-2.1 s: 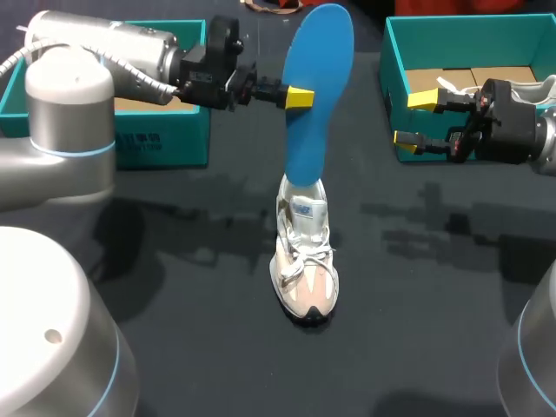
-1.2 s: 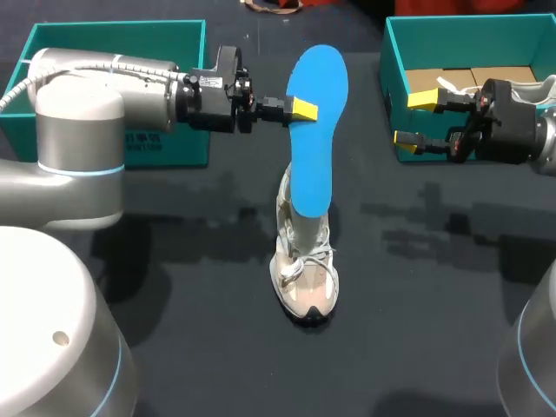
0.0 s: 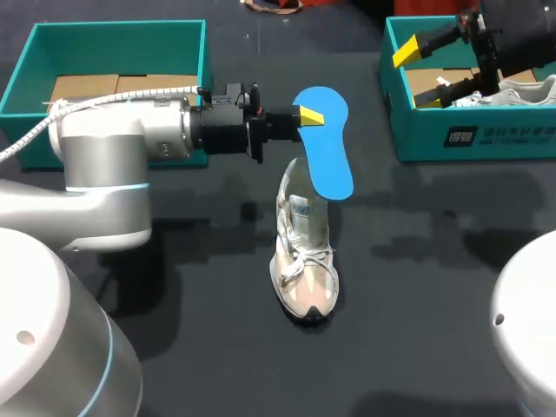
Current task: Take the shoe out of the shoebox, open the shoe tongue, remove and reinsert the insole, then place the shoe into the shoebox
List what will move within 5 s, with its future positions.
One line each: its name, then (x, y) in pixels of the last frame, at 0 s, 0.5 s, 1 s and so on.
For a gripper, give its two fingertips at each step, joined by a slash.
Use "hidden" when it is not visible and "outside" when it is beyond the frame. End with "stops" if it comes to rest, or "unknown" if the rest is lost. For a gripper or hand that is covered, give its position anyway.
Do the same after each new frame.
blue and black insole: (324, 141) (324, 141) (324, 141) (324, 141) (324, 141) (324, 141) (324, 141) (324, 141) (320, 122) (311, 83) (307, 70)
robot's left gripper: (323, 124)/(323, 121) (323, 124)/(323, 121) (323, 124)/(323, 121) (323, 124)/(323, 121) (323, 124)/(323, 121) (323, 124)/(323, 121) (323, 124)/(323, 121) (323, 124)/(323, 121) (319, 106)/(319, 104) (310, 80)/(310, 79) (308, 74)/(308, 75)
robot's right gripper: (393, 67)/(410, 103) (350, 44)/(390, 75) (310, 46)/(368, 61) (291, 62)/(354, 58) (314, 58)/(375, 64) (346, 68)/(399, 87) (364, 77)/(403, 107) (378, 92)/(401, 127) (391, 97)/(397, 136) (395, 99)/(396, 140) (395, 104)/(395, 145)

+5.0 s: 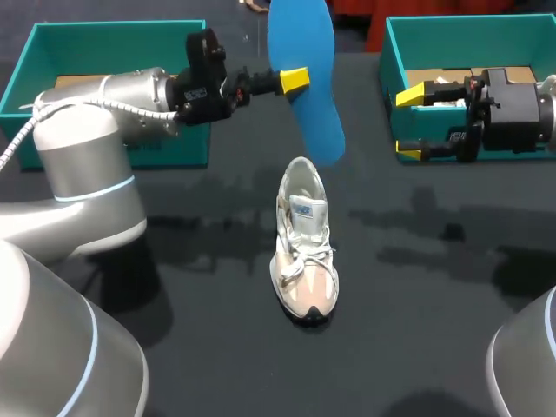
blue and black insole: (307, 70) (305, 63) (297, 76) (299, 92) (312, 96) (327, 97) (337, 98) (344, 100) (346, 101) (347, 102) (351, 102)
robot's left gripper: (308, 74)/(308, 75) (309, 78)/(309, 81) (303, 83)/(303, 86) (299, 96)/(299, 99) (308, 105)/(308, 108) (330, 98)/(329, 100) (335, 102)/(334, 104) (342, 102)/(342, 104) (347, 99)/(346, 101) (348, 101)/(347, 103) (321, 84)/(313, 116)
robot's right gripper: (395, 104)/(395, 145) (395, 103)/(395, 144) (395, 103)/(395, 144) (395, 103)/(396, 144) (395, 103)/(395, 144) (376, 105)/(377, 142) (363, 106)/(365, 141) (345, 102)/(346, 133) (342, 112)/(342, 128) (343, 118)/(343, 120) (346, 118)/(346, 120)

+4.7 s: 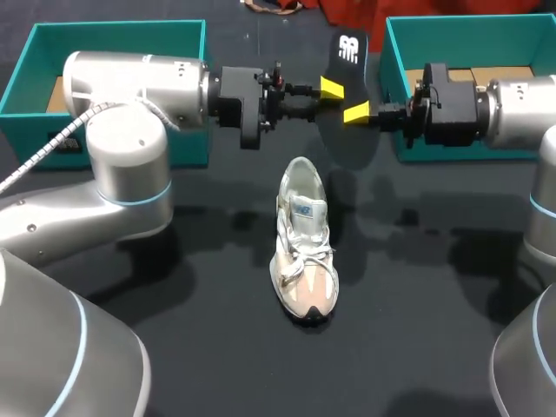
blue and black insole: (347, 102) (353, 102) (351, 95) (350, 91) (346, 96) (340, 102) (329, 107) (321, 111) (316, 111) (313, 116) (312, 121)
robot's left gripper: (344, 97)/(341, 108) (309, 74)/(295, 117) (295, 65)/(278, 116) (281, 65)/(258, 117) (283, 107)/(265, 151) (268, 122)/(262, 164) (254, 151)/(254, 190) (263, 160)/(259, 200) (256, 172)/(255, 212) (263, 175)/(260, 216) (267, 175)/(264, 215)
robot's right gripper: (343, 118)/(343, 120) (348, 118)/(348, 120) (347, 113)/(347, 114) (344, 109)/(344, 111) (343, 122)/(343, 123) (341, 123)/(341, 124) (324, 132)/(324, 133) (320, 131)/(320, 132) (308, 139)/(308, 139) (309, 143)/(309, 143) (305, 144)/(305, 144)

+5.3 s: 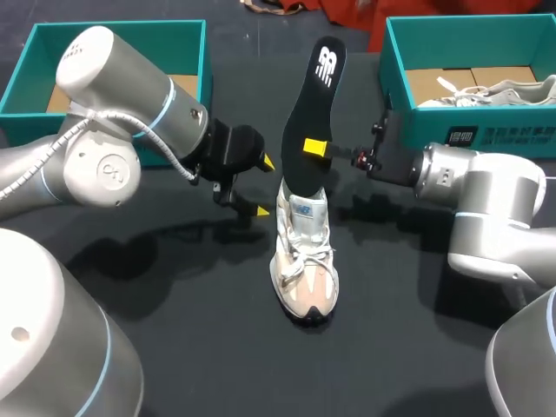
blue and black insole: (311, 122) (308, 122) (308, 124) (308, 126) (308, 128) (307, 135) (307, 148) (302, 161) (302, 169) stops
robot's right gripper: (304, 145)/(304, 145) (302, 147)/(302, 147) (301, 148)/(301, 148) (301, 144)/(301, 144) (302, 150)/(302, 149) (301, 159)/(301, 159) (302, 173)/(302, 172) (300, 188)/(300, 188) (298, 200)/(298, 199) (297, 195)/(298, 192) (296, 183)/(296, 179)

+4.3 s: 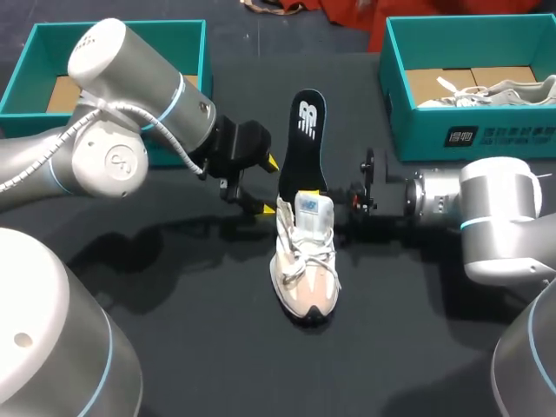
blue and black insole: (303, 169) (304, 169) (304, 169) (304, 181) (303, 193) (302, 194) (302, 203) (303, 215) (304, 218) (304, 225) (305, 235)
robot's right gripper: (298, 198)/(298, 197) (297, 188)/(297, 185) (296, 170)/(296, 169) (298, 187)/(298, 186) (298, 199)/(298, 197) (297, 173)/(298, 170) (297, 179)/(297, 179) (295, 198)/(295, 197) (295, 174)/(295, 172) (296, 190)/(296, 189) (294, 191)/(294, 188)

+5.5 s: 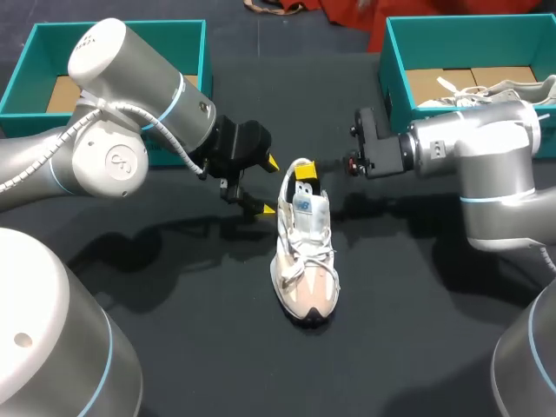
robot's left gripper: (273, 175)/(270, 213) (273, 175)/(270, 213) (270, 168)/(261, 207) (249, 155)/(232, 193) (217, 135)/(195, 174) (199, 121)/(173, 159) (189, 117)/(155, 150) (187, 109)/(151, 140) stops
robot's right gripper: (295, 174)/(295, 174) (293, 193)/(293, 193) (293, 176)/(297, 171) (312, 158)/(318, 157) (335, 146)/(341, 148) (342, 144)/(342, 144) (308, 166)/(308, 166) (292, 179)/(292, 179) (291, 186)/(291, 186) (303, 193)/(303, 193) (299, 203)/(299, 203)

